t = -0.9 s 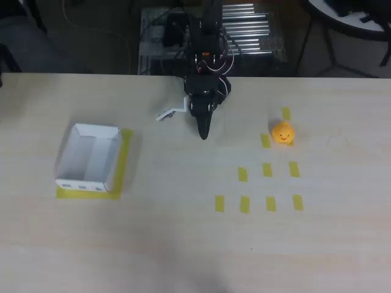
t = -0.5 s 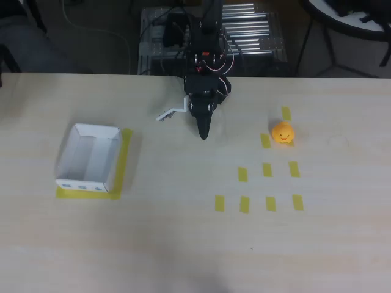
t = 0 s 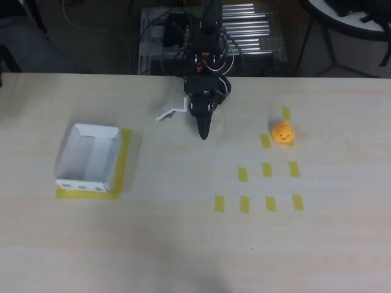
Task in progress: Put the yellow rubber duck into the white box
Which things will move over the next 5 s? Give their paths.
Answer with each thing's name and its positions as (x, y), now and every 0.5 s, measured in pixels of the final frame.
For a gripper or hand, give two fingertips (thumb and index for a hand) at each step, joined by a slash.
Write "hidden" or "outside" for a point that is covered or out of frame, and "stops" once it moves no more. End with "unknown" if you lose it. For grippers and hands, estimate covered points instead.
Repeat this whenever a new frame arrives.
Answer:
human hand: outside outside outside (24, 71)/(40, 74) (32, 70)/(51, 73) (30, 62)/(46, 62) outside outside outside (3, 109)/(20, 98) (11, 118)/(29, 108)
gripper: (205, 140)/(205, 140) (205, 140)/(205, 140) (205, 140)/(205, 140) (205, 140)/(205, 140) (205, 140)/(205, 140) (210, 127)/(210, 127) (223, 110)/(223, 110) (243, 114)/(243, 114) (248, 123)/(254, 126) (258, 120)/(287, 131) (266, 120)/(300, 129)

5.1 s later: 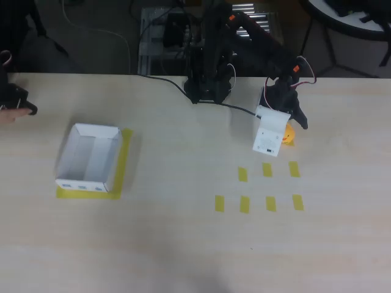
yellow rubber duck: (283, 132) (283, 132) hidden hidden hidden (214, 128) (174, 137) (134, 145) (93, 153) stops
human hand: (13, 120)/(31, 110) (20, 128)/(38, 119) (24, 133)/(35, 121) (27, 138)/(32, 123) outside outside outside outside outside outside outside
gripper: (266, 122)/(299, 131) (265, 128)/(298, 139) (270, 132)/(302, 143) (279, 137)/(294, 141) (283, 138)/(290, 141) (212, 138)/(213, 140) (91, 125)/(87, 126) (94, 139)/(90, 141) (98, 148)/(88, 155) (105, 152)/(102, 154) (200, 133)/(200, 133)

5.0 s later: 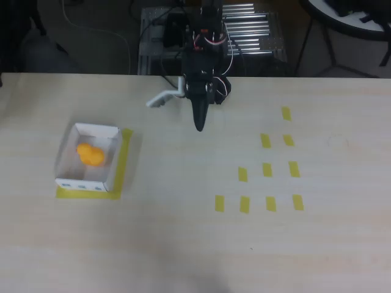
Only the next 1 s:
human hand: outside (2, 15)/(12, 32) (7, 71)/(26, 73)
gripper: (200, 133)/(200, 133) (205, 140)/(204, 140) (205, 140)/(204, 140)

